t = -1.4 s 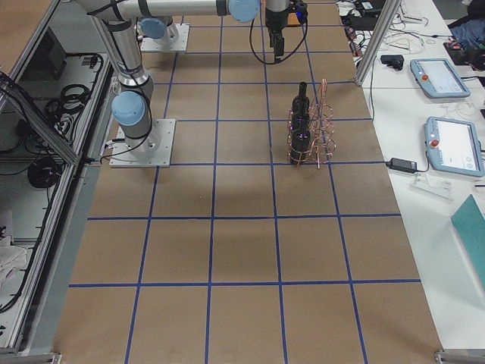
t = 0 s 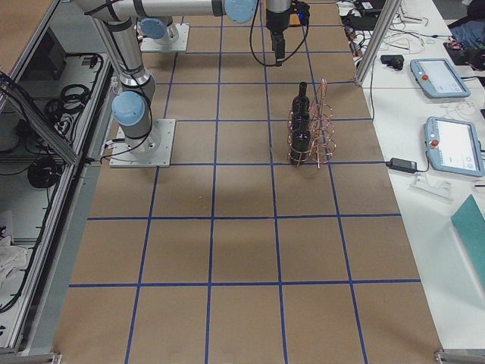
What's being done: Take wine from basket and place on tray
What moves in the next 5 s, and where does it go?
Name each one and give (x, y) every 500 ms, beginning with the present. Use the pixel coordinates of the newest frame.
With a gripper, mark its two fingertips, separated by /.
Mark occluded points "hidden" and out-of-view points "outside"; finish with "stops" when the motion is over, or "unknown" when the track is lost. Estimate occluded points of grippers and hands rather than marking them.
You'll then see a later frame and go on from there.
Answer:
robot's right gripper: (275, 51)/(279, 66) (283, 61)/(287, 76) (296, 80)/(302, 95) (304, 93)/(309, 106) (304, 97)/(309, 110) (301, 99)/(306, 112) (299, 103)/(302, 112) (298, 103)/(302, 113) (299, 103)/(303, 112) (300, 105)/(302, 111) (302, 101)/(304, 107)

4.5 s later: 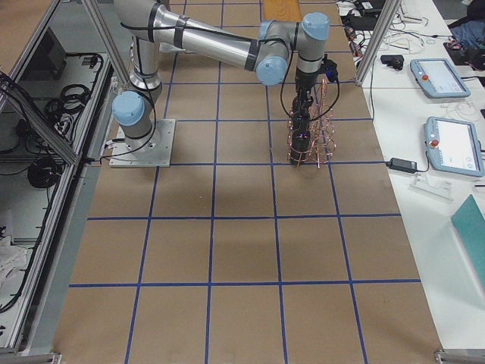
dark wine bottle: (301, 125) (302, 120) (292, 106) (281, 92) (275, 77) (271, 61) (265, 52) (258, 44) (255, 41) stops
robot's right gripper: (300, 105)/(302, 111) (302, 102)/(304, 107) (297, 86)/(299, 92) (278, 66)/(280, 71) (270, 53)/(272, 59) (269, 40)/(270, 45) (263, 32)/(264, 37) (255, 26)/(255, 30) (252, 23)/(252, 27) stops

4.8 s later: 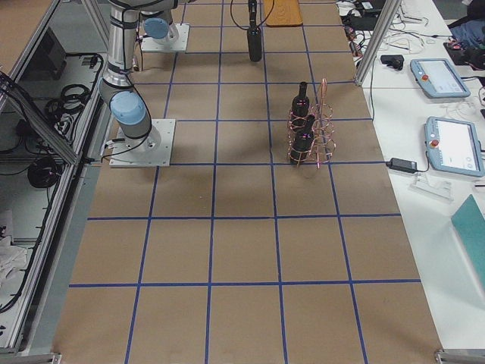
robot's left gripper: outside outside outside outside outside outside/(253, 7) (251, 7)/(253, 17) (255, 13)/(258, 23) (255, 16)/(258, 26) (254, 20)/(256, 28) (254, 24)/(255, 27)
robot's right gripper: (252, 22)/(252, 26) (249, 23)/(250, 28) (249, 12)/(250, 24) (254, 13)/(255, 24) (269, 24)/(271, 36) (284, 44)/(288, 58) (284, 54)/(288, 69) (280, 54)/(283, 69) stops

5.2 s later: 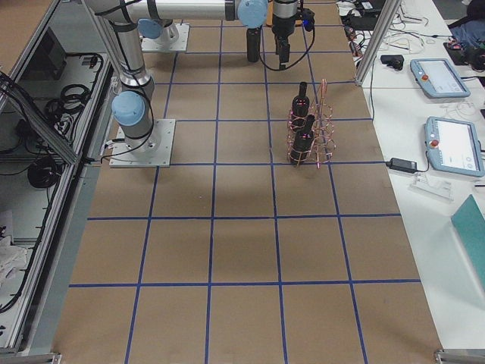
robot's left gripper: (254, 22)/(255, 26) outside/(262, 2) outside outside outside outside outside outside outside outside outside
robot's right gripper: (279, 56)/(282, 69) (278, 57)/(281, 70) (278, 55)/(282, 68) (277, 52)/(281, 66) (277, 51)/(280, 65) (273, 54)/(276, 68) (269, 56)/(272, 70) (268, 52)/(271, 67) stops

